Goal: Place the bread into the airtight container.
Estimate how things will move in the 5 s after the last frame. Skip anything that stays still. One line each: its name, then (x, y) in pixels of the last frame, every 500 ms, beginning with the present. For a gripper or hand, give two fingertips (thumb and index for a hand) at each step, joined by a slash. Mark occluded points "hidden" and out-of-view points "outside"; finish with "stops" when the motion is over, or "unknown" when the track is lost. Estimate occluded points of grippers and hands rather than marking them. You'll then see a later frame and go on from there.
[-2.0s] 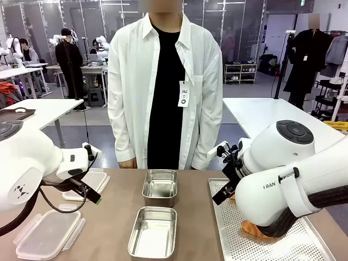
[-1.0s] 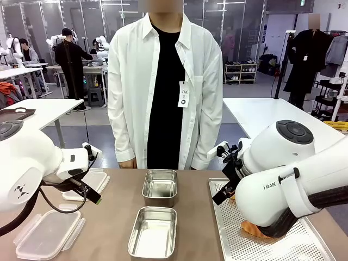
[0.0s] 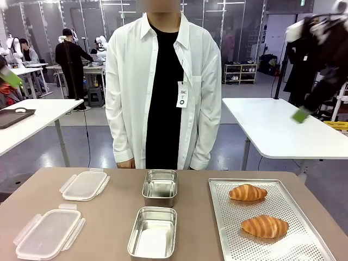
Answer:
hand on the left: (133, 169)/(129, 176) (130, 170)/(126, 177) (126, 170)/(121, 177) (128, 170)/(123, 177) stops
robot's left gripper: (29, 94)/(15, 93) outside stops
robot's right gripper: (306, 107)/(287, 121) outside outside (340, 117)/outside (302, 159)/(317, 184) (286, 183)/(297, 207) (279, 193)/(287, 217) (271, 204)/(277, 226) (269, 210)/(275, 232) (265, 214)/(271, 234) (267, 225)/(269, 232)

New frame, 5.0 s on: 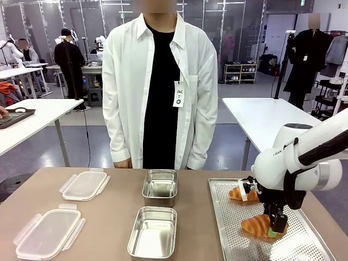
large croissant: (265, 226) (264, 225) (259, 209) (228, 199) (191, 212) (172, 216) (169, 215) (165, 213) (162, 218) (159, 229) (154, 235)
robot's right gripper: (267, 225)/(269, 232) (267, 224)/(269, 232) (263, 212)/(264, 215) (236, 200)/(235, 204) (199, 211)/(198, 216) (177, 217)/(175, 221) (177, 216)/(175, 221) (170, 216)/(167, 220) (164, 215)/(159, 216) (162, 229)/(156, 228) (161, 233)/(146, 231)

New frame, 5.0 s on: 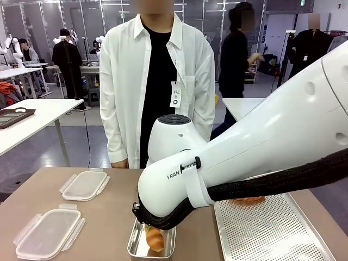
large clear plastic lid: (49, 233) (49, 233) (49, 233) (49, 233) (49, 233) (49, 233) (49, 233) (49, 233) (48, 234) (43, 238) (125, 195)
hand on the left: (128, 170)/(123, 177) (128, 170)/(123, 177) (128, 170)/(123, 177) (128, 170)/(124, 177) (129, 170)/(125, 177) (132, 169)/(127, 176) (134, 168)/(130, 175) (132, 169)/(127, 175) (106, 185)/(96, 188) (78, 229)/(63, 236) (97, 178)/(89, 186)
hand on the right: outside outside outside outside outside outside outside outside (193, 167)/(190, 173) (183, 206)/(181, 217) (172, 193)/(171, 216)
robot's right gripper: (161, 233)/(146, 231) (159, 232)/(140, 229) (165, 228)/(135, 224) (165, 229)/(135, 225) (165, 229)/(135, 225) (165, 229)/(135, 225) (168, 198)/(137, 197) (224, 135)/(193, 140) (278, 125)/(254, 133) (312, 115)/(294, 112) outside

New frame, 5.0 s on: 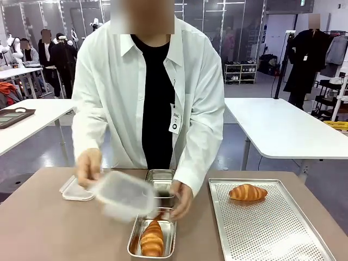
large clear plastic lid: (125, 195) (152, 229) stops
hand on the left: (97, 178)/(89, 186) (135, 216)/(125, 225) (136, 220)/(128, 232) (133, 244)/(125, 251) (153, 249)/(147, 260) (150, 220)/(145, 229) (139, 183)/(135, 190) (134, 167)/(132, 172) (134, 165)/(132, 169) (129, 166)/(127, 170) (120, 168)/(119, 172)
hand on the right: (172, 193)/(171, 216) (171, 226)/(183, 236) (173, 227)/(179, 241) (156, 206)/(158, 230) (155, 206)/(152, 226) (177, 190)/(175, 204) (204, 168)/(203, 176) (214, 162)/(215, 168) (214, 168)/(217, 173) outside outside
robot's right gripper: outside outside outside outside outside outside outside outside outside/(339, 138) (279, 146)/(282, 167) (267, 166)/(275, 187)

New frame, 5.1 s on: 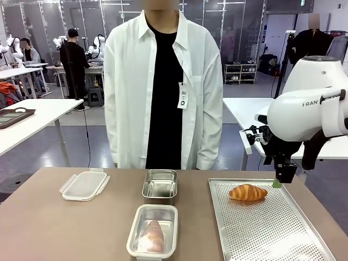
small croissant: (248, 192) (248, 192) (248, 192) (248, 192) (248, 192) (248, 192) (248, 192) (247, 192) (247, 184) (241, 166) (210, 173)
hand on the left: (118, 168)/(117, 173) (134, 171)/(131, 176) (127, 172)/(124, 177) (128, 172)/(125, 178) (129, 172)/(126, 178) stops
robot's right gripper: (267, 166)/(275, 186) (267, 165)/(275, 186) (262, 167)/(269, 186) (251, 170)/(257, 187) (250, 178)/(254, 193) (246, 183)/(251, 198) (247, 185)/(250, 198) (247, 189)/(249, 199) (247, 185)/(249, 190) (242, 167)/(243, 173) (215, 171)/(214, 176)

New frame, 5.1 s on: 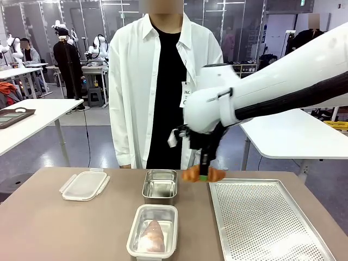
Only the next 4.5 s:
small croissant: (203, 174) (188, 174) (173, 174) (159, 172) (156, 164) (159, 169) (160, 179) (160, 179) (160, 185) (160, 188)
robot's right gripper: (206, 174)/(205, 179) (173, 178)/(171, 184) (163, 173)/(161, 179) (163, 173)/(161, 179) (159, 163)/(153, 166) (164, 170)/(156, 171) (163, 181)/(155, 181) (170, 178)/(150, 179) stops

